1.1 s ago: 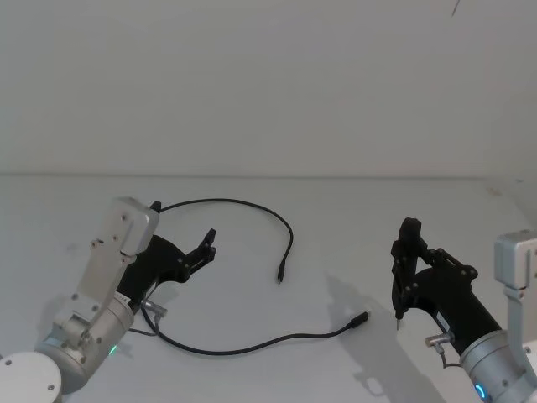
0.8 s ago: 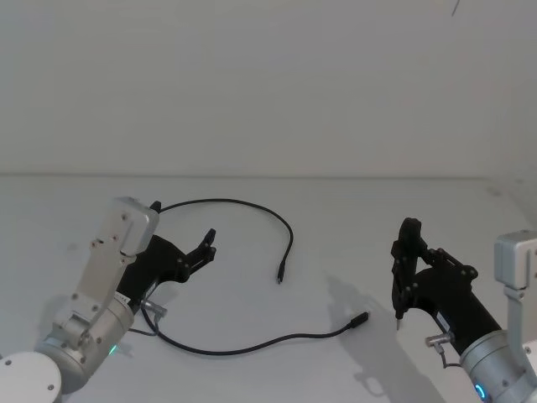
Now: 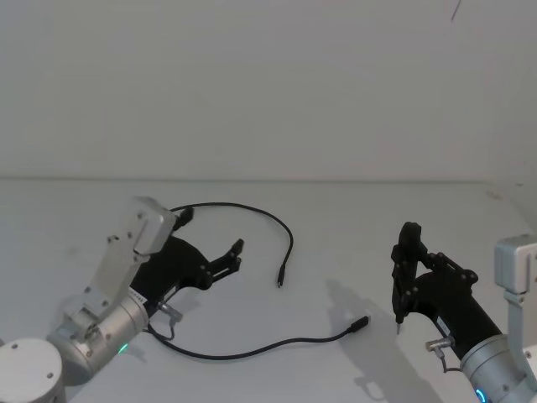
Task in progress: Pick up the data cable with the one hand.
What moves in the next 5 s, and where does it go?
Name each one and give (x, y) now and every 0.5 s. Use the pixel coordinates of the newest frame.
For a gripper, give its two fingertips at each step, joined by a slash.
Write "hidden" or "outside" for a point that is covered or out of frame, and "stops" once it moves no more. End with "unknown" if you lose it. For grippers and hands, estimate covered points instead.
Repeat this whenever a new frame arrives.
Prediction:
black data cable: (237, 279) (237, 279) (237, 279) (237, 279) (237, 279) (237, 279) (237, 277) (237, 275) (236, 272) (235, 265) (234, 259)
black screwdriver: (403, 280) (403, 280) (403, 280) (403, 280) (403, 280) (403, 280) (403, 280) (403, 280) (402, 276) (397, 258) (393, 240)
robot's left gripper: (193, 207)/(241, 240) (235, 228)/(275, 267) (263, 262)/(293, 306) (269, 281)/(293, 326) (279, 296)/(299, 342) (290, 308)/(306, 351) (301, 324)/(309, 346) (303, 345)/(305, 349) (305, 309)/(307, 313) (302, 281)/(304, 285) (300, 280)/(301, 284)
robot's right gripper: (398, 245)/(415, 241) (398, 245)/(415, 241) (398, 245)/(415, 241) (398, 245)/(415, 241) (398, 245)/(415, 241) (398, 245)/(415, 241) (398, 245)/(415, 241) (398, 245)/(415, 241) (398, 245)/(415, 241) (398, 245)/(414, 241) (396, 215)/(412, 212)

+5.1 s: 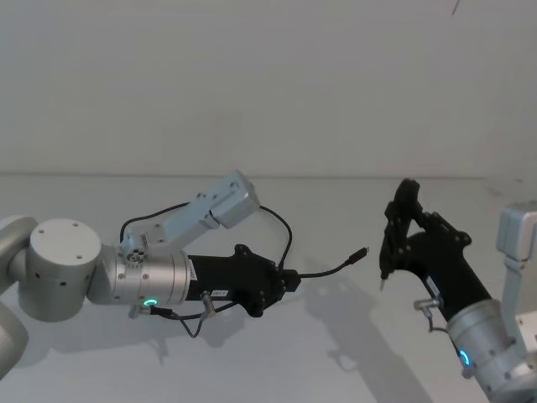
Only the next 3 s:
black screwdriver: (392, 237) (377, 204) (375, 200) (378, 201) (380, 206) (383, 212) (383, 212)
robot's right gripper: (394, 206)/(410, 203) (380, 174)/(397, 171) (379, 166)/(395, 164) (382, 167)/(398, 164) (383, 172)/(399, 169) (386, 179)/(401, 176) (387, 179)/(402, 177)

